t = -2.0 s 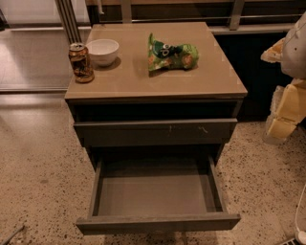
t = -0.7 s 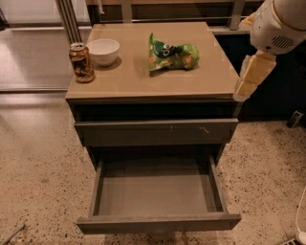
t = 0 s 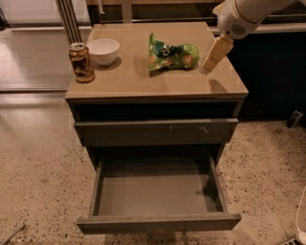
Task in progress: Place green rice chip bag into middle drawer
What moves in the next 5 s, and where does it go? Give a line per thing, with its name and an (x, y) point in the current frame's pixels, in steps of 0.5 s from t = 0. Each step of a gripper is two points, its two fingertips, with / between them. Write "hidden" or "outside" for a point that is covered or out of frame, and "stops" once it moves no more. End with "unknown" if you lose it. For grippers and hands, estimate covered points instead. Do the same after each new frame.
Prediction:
green rice chip bag: (171, 55) (171, 55) (171, 55) (171, 55) (171, 55) (167, 54) (165, 55) (164, 53) (164, 56) (170, 60) (176, 70)
robot gripper: (203, 72)/(214, 11) (186, 66)/(199, 14) (173, 67)/(187, 22) (170, 72)/(184, 31) (168, 76)/(183, 38) (169, 67)/(179, 46) (170, 64)/(177, 49) (169, 62)/(176, 47) (170, 63)/(176, 46) (178, 68)/(183, 49) (187, 79)/(191, 56)

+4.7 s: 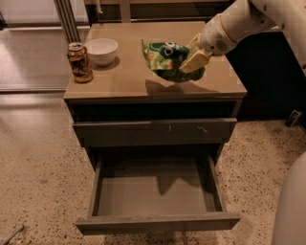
green rice chip bag: (172, 62) (179, 74) (182, 84) (185, 92) (185, 117) (182, 150) (176, 184) (176, 204) (175, 204) (174, 201) (171, 191)
robot gripper: (180, 70)/(185, 49) (190, 83)/(194, 59) (195, 93)/(199, 67) (198, 101)/(201, 75) (198, 125)/(200, 100) (194, 157)/(195, 135) (185, 191)/(188, 171) (184, 209)/(187, 190) (184, 208)/(186, 189) (183, 203)/(184, 187) (180, 195)/(181, 179)

